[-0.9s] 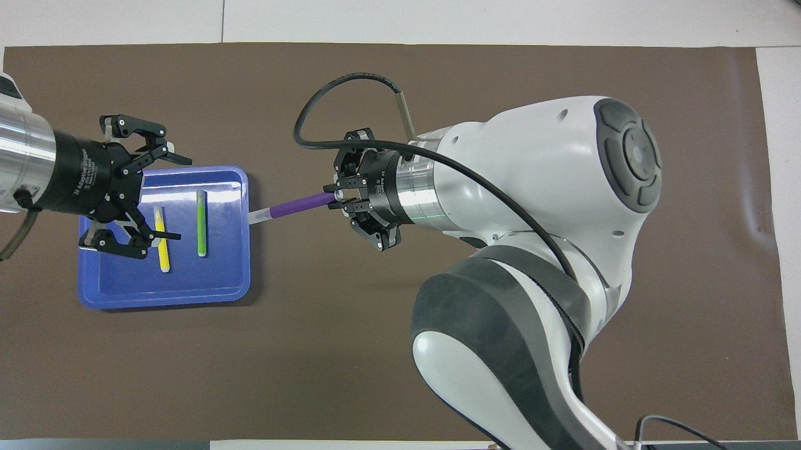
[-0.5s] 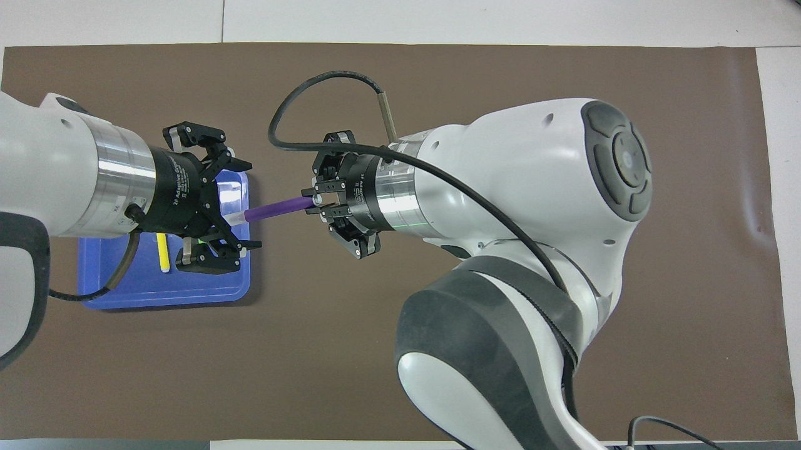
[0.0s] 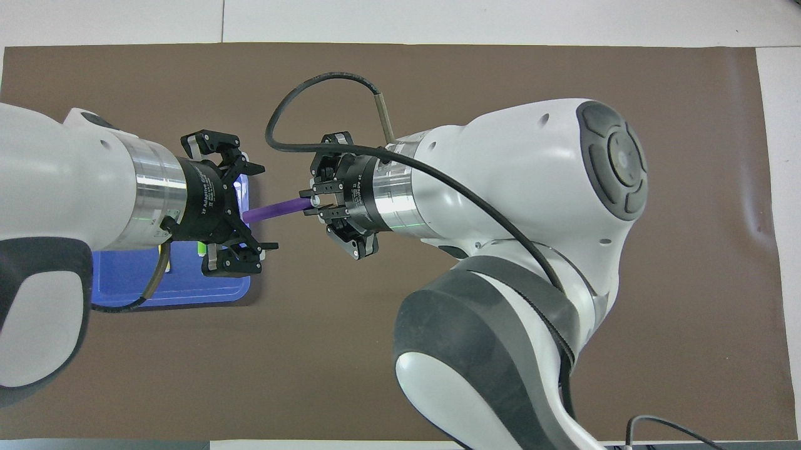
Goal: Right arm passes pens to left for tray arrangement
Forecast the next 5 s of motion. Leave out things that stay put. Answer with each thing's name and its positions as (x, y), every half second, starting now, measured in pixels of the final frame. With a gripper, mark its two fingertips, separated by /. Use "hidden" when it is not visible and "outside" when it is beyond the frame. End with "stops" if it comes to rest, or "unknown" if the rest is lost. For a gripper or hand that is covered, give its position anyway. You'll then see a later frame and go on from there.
purple pen: (269, 211) (269, 211) (268, 211) (268, 211) (267, 211) (268, 209) (244, 205) (166, 210) (103, 234) (112, 227) (119, 227)
robot's left gripper: (256, 171)/(268, 242) (261, 184)/(274, 248) (266, 193)/(275, 239) (263, 195)/(271, 235) (264, 206)/(266, 219) (261, 204)/(263, 217) (238, 193)/(240, 206) (146, 199)/(142, 210) (101, 221)/(92, 226) (111, 214)/(103, 216) (127, 222)/(119, 224)
robot's right gripper: (312, 208)/(309, 195) (311, 207)/(308, 195) (310, 208)/(307, 195) (310, 208)/(307, 195) (308, 209)/(305, 196) (313, 219)/(303, 185) (414, 219)/(378, 162) (548, 194)/(494, 170) (659, 164)/(597, 156) (719, 173)/(647, 167) (750, 190)/(677, 190)

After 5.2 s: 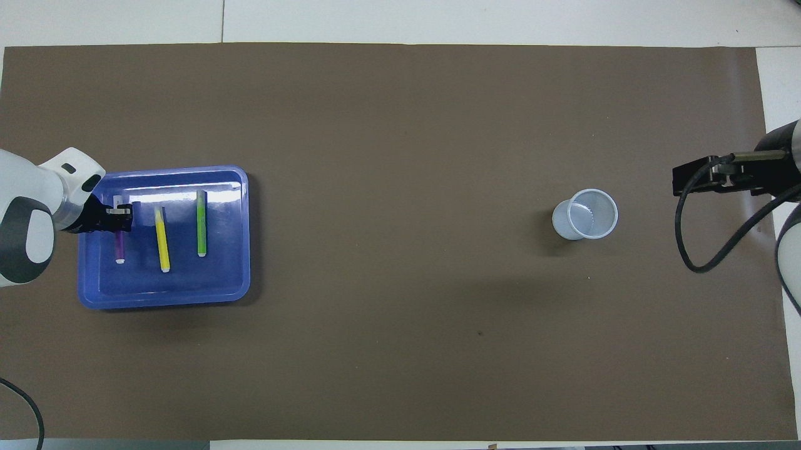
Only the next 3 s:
purple pen: (119, 230) (135, 233) stops
robot's left gripper: (126, 227)/(118, 228) (135, 227)/(107, 231) (140, 222)/(94, 228) (131, 201)/(81, 206) (145, 202)/(91, 206) (119, 230)/(53, 237) (116, 233)/(46, 238)

